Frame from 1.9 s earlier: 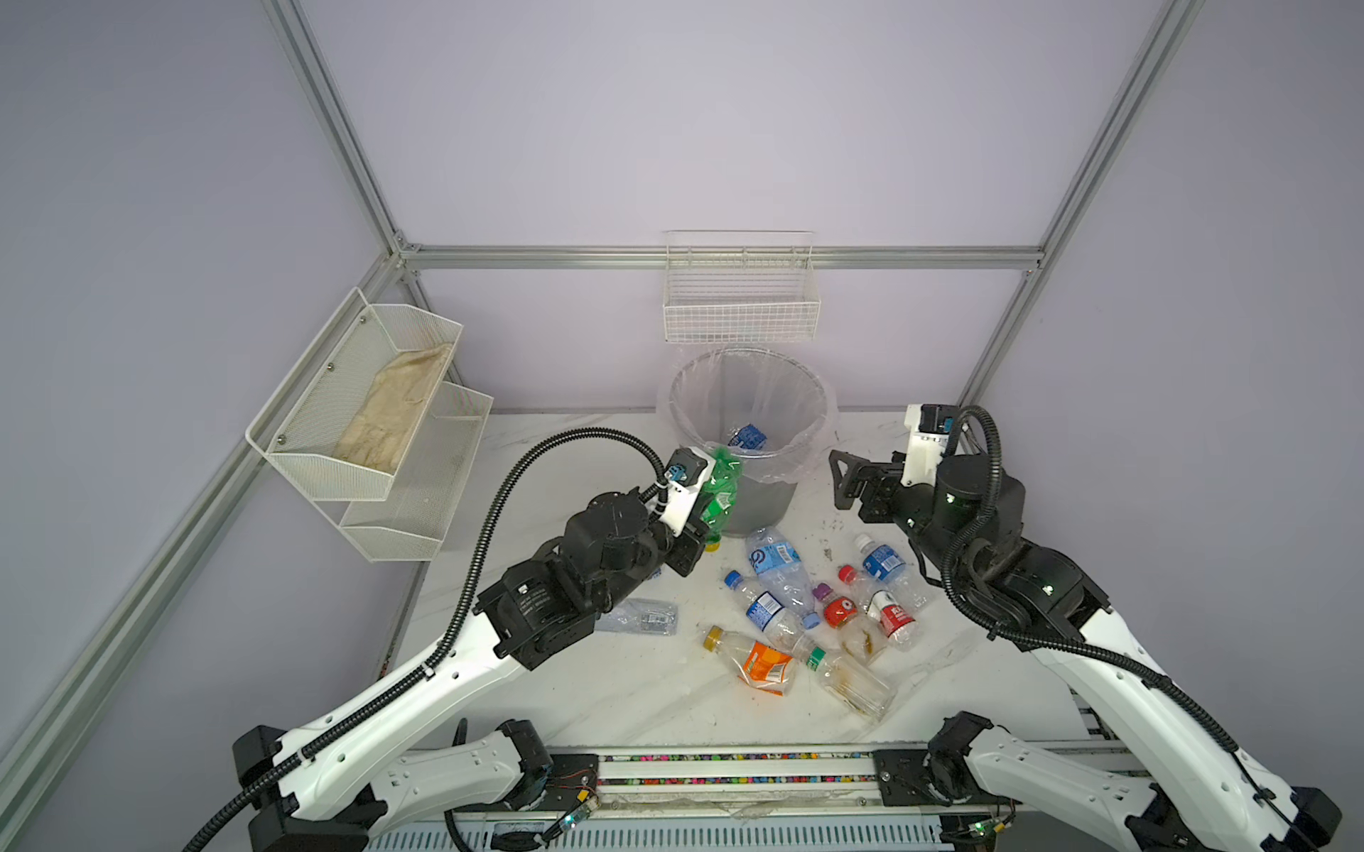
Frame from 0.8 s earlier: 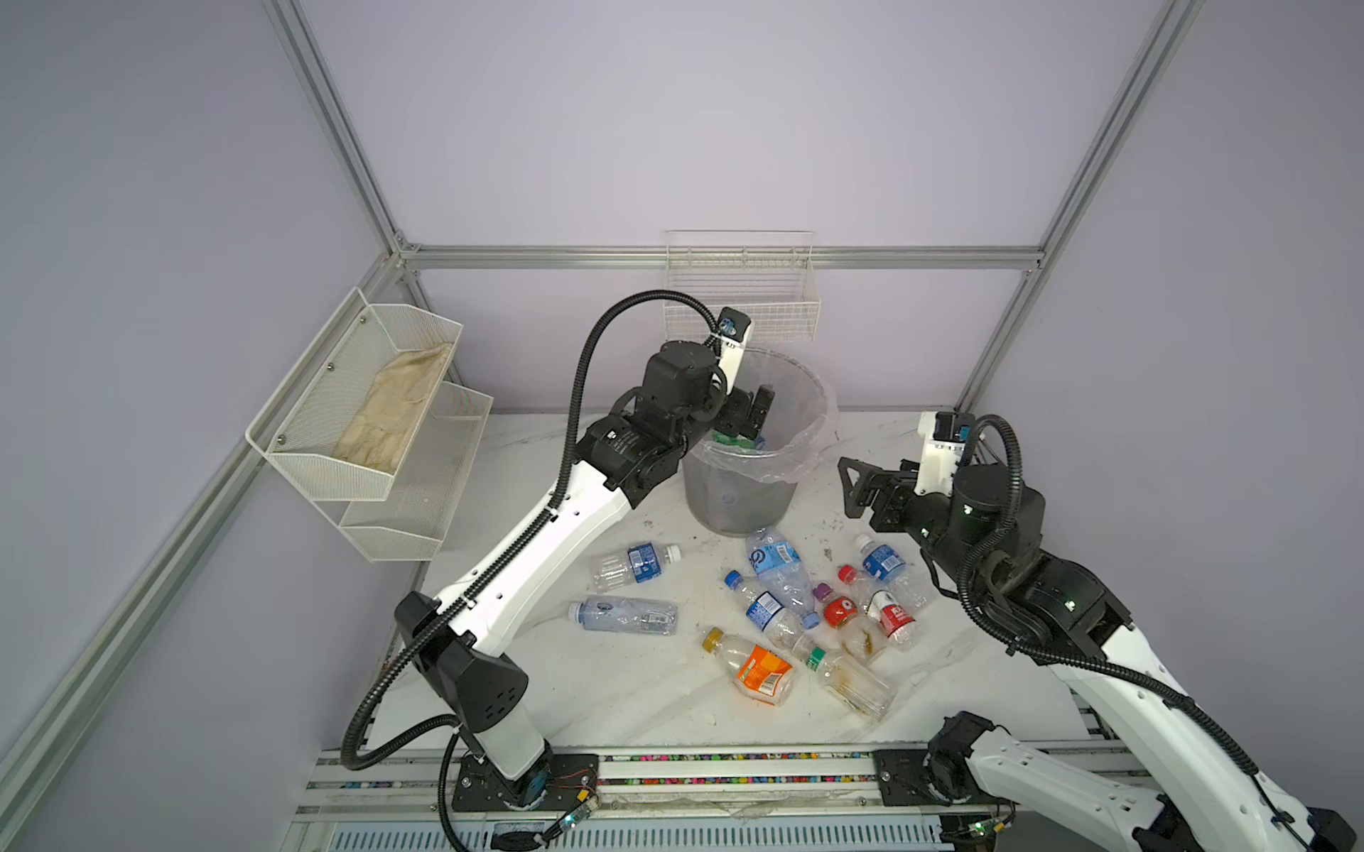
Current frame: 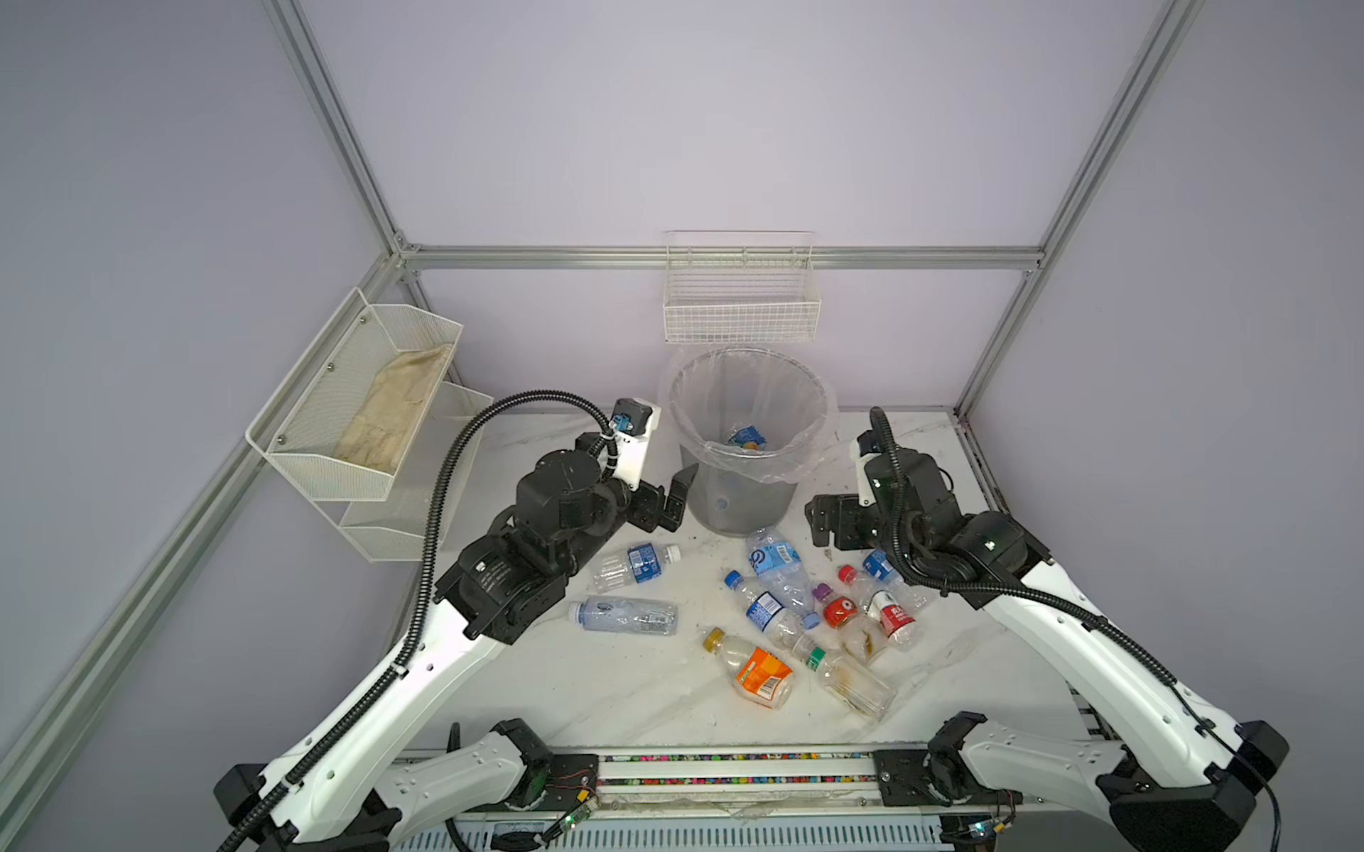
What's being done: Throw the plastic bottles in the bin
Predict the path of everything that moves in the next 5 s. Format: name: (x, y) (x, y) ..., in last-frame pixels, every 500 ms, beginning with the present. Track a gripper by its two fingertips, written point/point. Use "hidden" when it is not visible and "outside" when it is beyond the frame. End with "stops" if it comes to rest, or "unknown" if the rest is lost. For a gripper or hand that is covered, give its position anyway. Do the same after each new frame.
clear bottle with green cap: (852, 682) (852, 682) (852, 682) (852, 682) (845, 689) (837, 696) (833, 699) (805, 645) (778, 586) (755, 487) (746, 418)
small bottle with blue cap: (765, 611) (765, 611) (765, 611) (765, 611) (764, 611) (762, 611) (761, 611) (750, 601) (742, 592) stops
robot's left gripper: (631, 434)/(696, 466) (621, 470)/(683, 499) (618, 484)/(680, 512) (619, 492)/(679, 519) (617, 493)/(678, 521) (615, 494)/(676, 522) (608, 497)/(670, 524) (602, 498)/(664, 524) (599, 522)/(659, 549) (595, 543)/(654, 568) (592, 550)/(650, 576)
robot's right gripper: (807, 509)/(865, 506) (809, 574)/(866, 572) (823, 636)/(881, 636) (801, 678)/(858, 666) (806, 675)/(863, 661) (803, 683)/(858, 665) (806, 685)/(839, 672) (779, 652)/(812, 641) (752, 575)/(787, 564) (731, 480)/(768, 471) (708, 406)/(748, 399)

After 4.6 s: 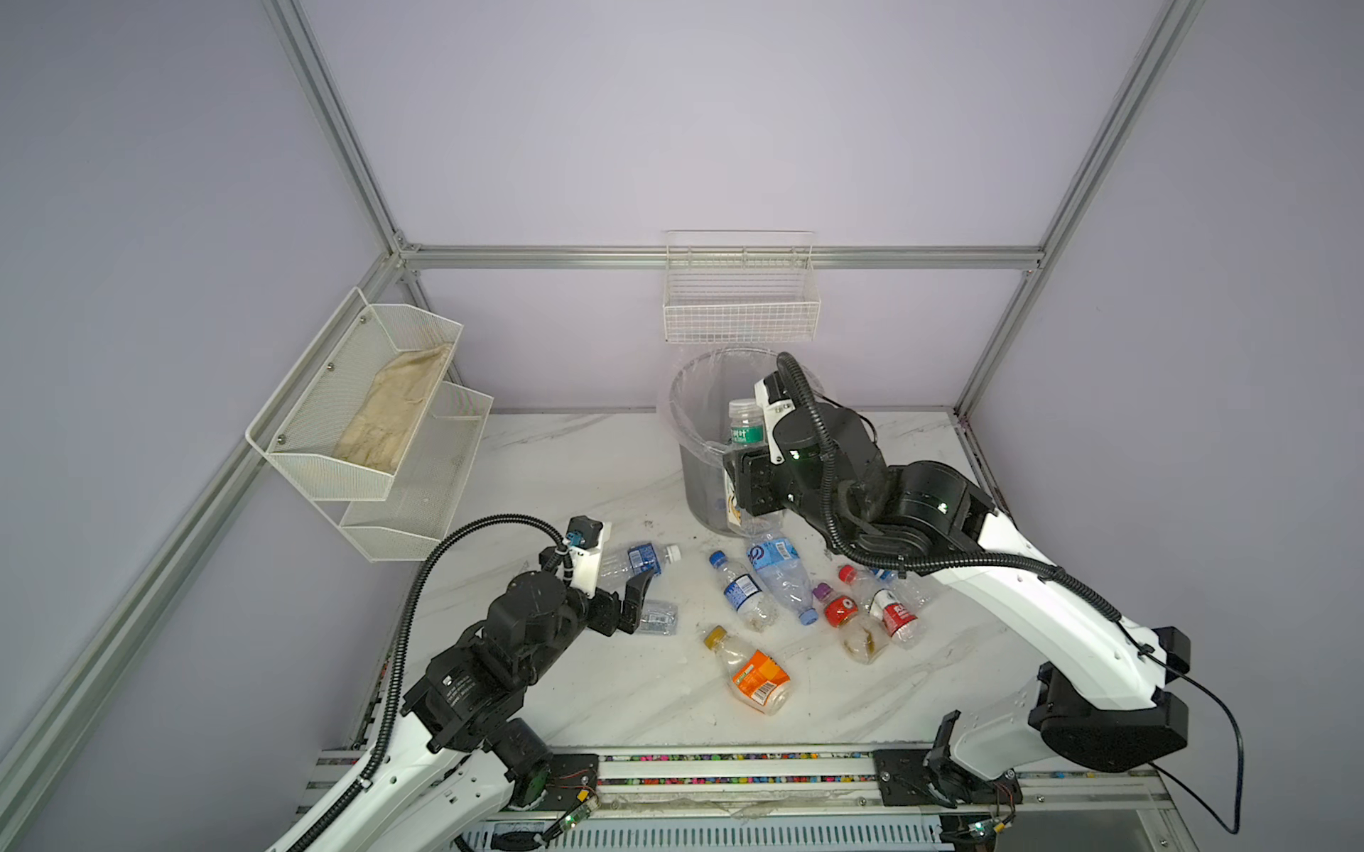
clear bottle with green cap: (750, 466) (745, 406) (750, 360) (748, 432) stops
robot's right gripper: (725, 461)/(763, 452) (713, 392)/(754, 387) (732, 353)/(771, 352) (730, 372)/(788, 372) (772, 364)/(836, 367) (860, 446)/(922, 462) (869, 518)/(927, 536) (865, 542)/(920, 558) (866, 555)/(919, 569) (878, 558)/(919, 573) (893, 556)/(926, 571)

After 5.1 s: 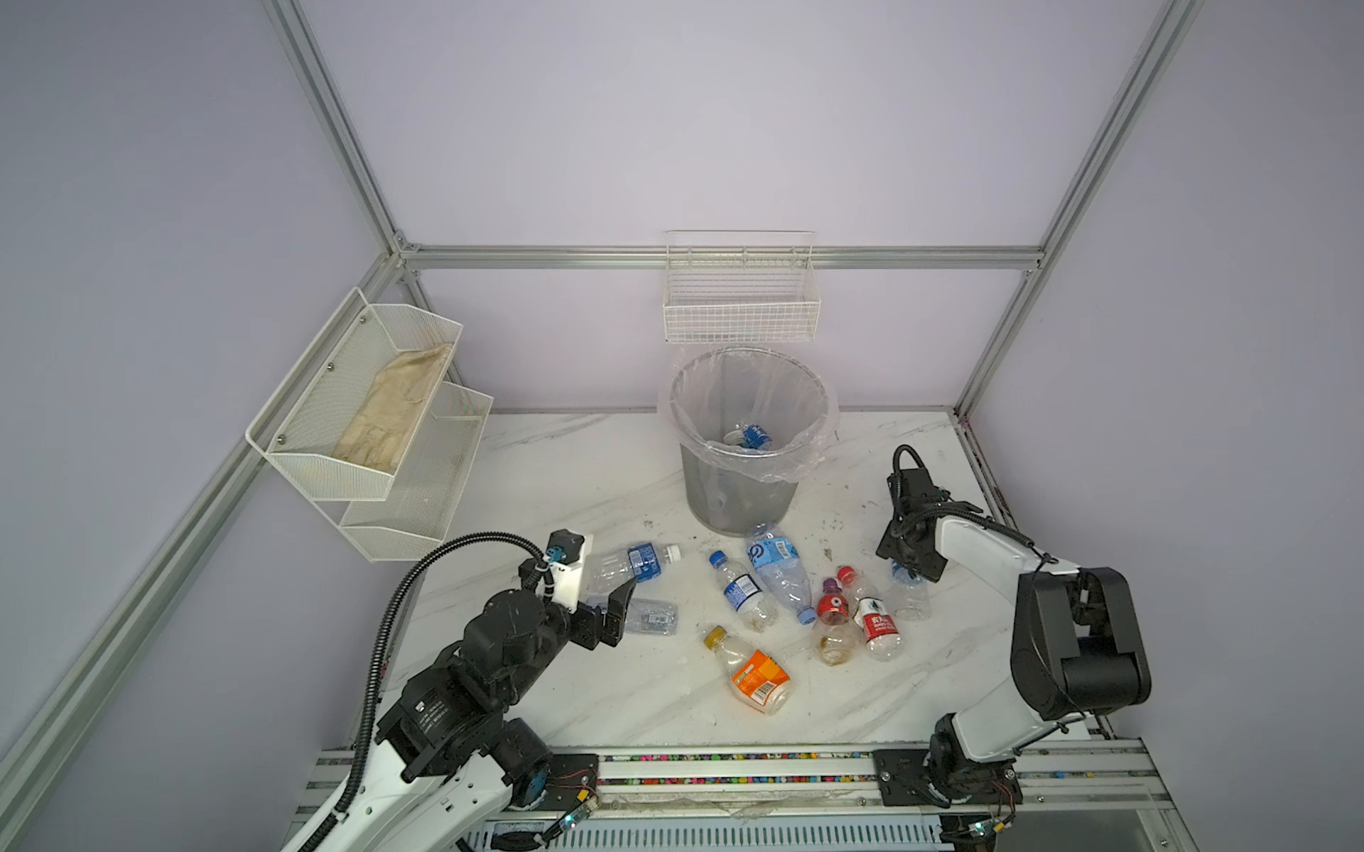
blue-label bottle with white cap: (908, 577) (919, 530) (899, 471) (912, 405) (839, 365) (769, 404) (748, 439) stops
robot's left gripper: (576, 554)/(635, 580) (575, 555)/(635, 581) (575, 555)/(635, 580) (575, 555)/(635, 580) (576, 555)/(636, 581) (576, 555)/(636, 581) (578, 556)/(637, 582) (597, 562)/(653, 591) (642, 581)/(678, 632) (643, 591)/(669, 646) (641, 597)/(664, 651)
robot's right gripper: (894, 550)/(927, 566) (907, 496)/(940, 515) (882, 436)/(908, 453) (893, 367)/(913, 380) (865, 316)/(883, 328) (723, 346)/(766, 358) (760, 337)/(806, 346) (767, 360)/(813, 367) (790, 386)/(832, 377) (788, 414)/(830, 398) (789, 428)/(830, 412)

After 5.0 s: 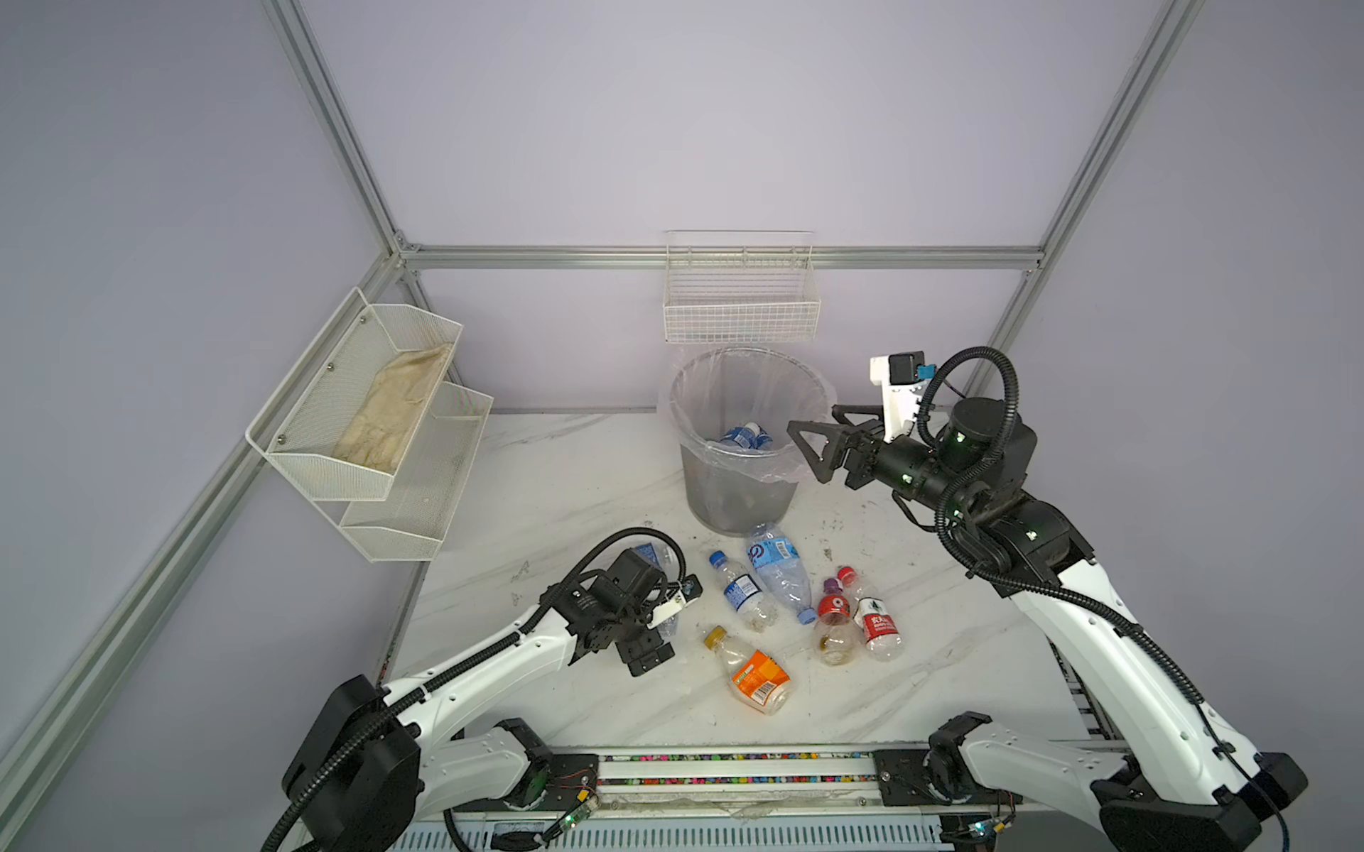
clear bluish bottle: (627, 616) (627, 616) (627, 616) (629, 634) (636, 620) (655, 574) (671, 507) (688, 440) (714, 390) (754, 411) (769, 418)
robot's left gripper: (641, 597)/(664, 651) (637, 593)/(661, 644) (637, 602)/(658, 649) (648, 616)/(657, 635) (660, 599)/(670, 617) (678, 549)/(691, 567) (685, 481)/(702, 498) (687, 406)/(708, 419) (706, 337)/(729, 349) (737, 346)/(792, 369) (692, 320)/(756, 352)
robot's right gripper: (789, 428)/(830, 412) (794, 435)/(835, 418) (796, 442)/(839, 426) (797, 442)/(840, 426) (802, 449)/(847, 434) (808, 456)/(855, 444) (813, 469)/(860, 459) (816, 474)/(862, 464) stops

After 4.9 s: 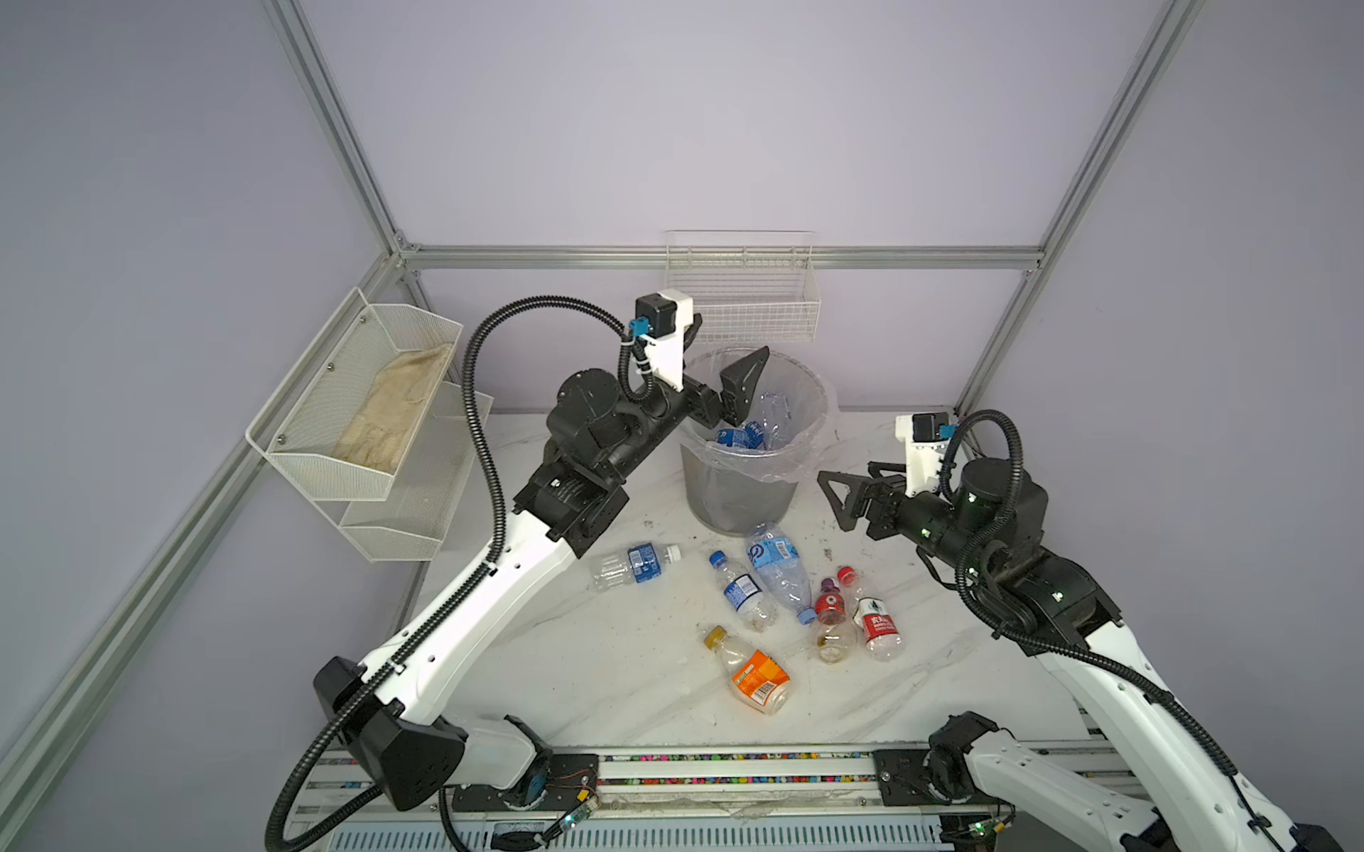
orange-label bottle: (750, 671) (750, 671) (750, 671) (750, 671) (750, 671) (750, 671) (750, 673) (749, 673) (748, 673) (727, 633) (707, 559)
robot's left gripper: (703, 318)/(766, 349) (685, 388)/(743, 422) (664, 459)/(718, 485) (629, 510)/(685, 533) (612, 533)/(668, 559) (601, 547)/(657, 573) stops
robot's right gripper: (819, 477)/(866, 468) (821, 472)/(872, 475) (807, 498)/(857, 505) (770, 548)/(813, 541) (723, 637)/(768, 610) (719, 677)/(764, 644) (727, 684)/(772, 651) (732, 691)/(774, 660) (730, 689)/(770, 659) (706, 652)/(749, 623) (674, 571)/(723, 543)

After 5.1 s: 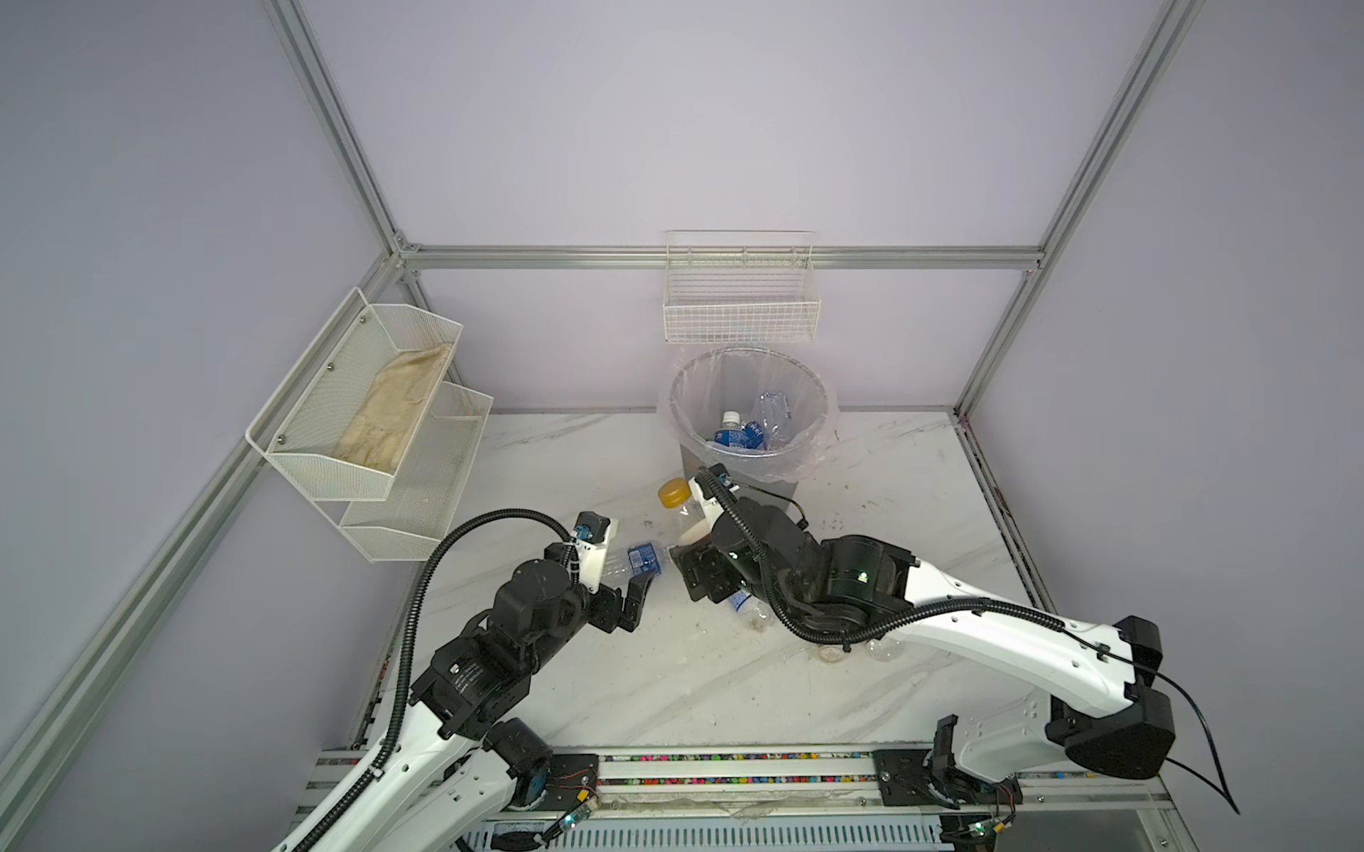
orange-label bottle: (703, 543) (725, 461) (741, 431) (754, 436) stops
robot's left gripper: (596, 545)/(653, 571) (596, 545)/(653, 571) (596, 545)/(653, 571) (594, 545)/(651, 571) (593, 545)/(650, 571) (607, 559)/(659, 588) (619, 552)/(665, 584) (611, 555)/(655, 580) (621, 572)/(657, 593) (631, 578)/(650, 591) (631, 551)/(651, 563)
robot's right gripper: (673, 554)/(723, 525) (695, 471)/(756, 448) (736, 375)/(800, 368) (734, 373)/(794, 367) (759, 383)/(823, 376) (759, 416)/(819, 406) (763, 445)/(820, 431) (774, 463)/(830, 448) stops

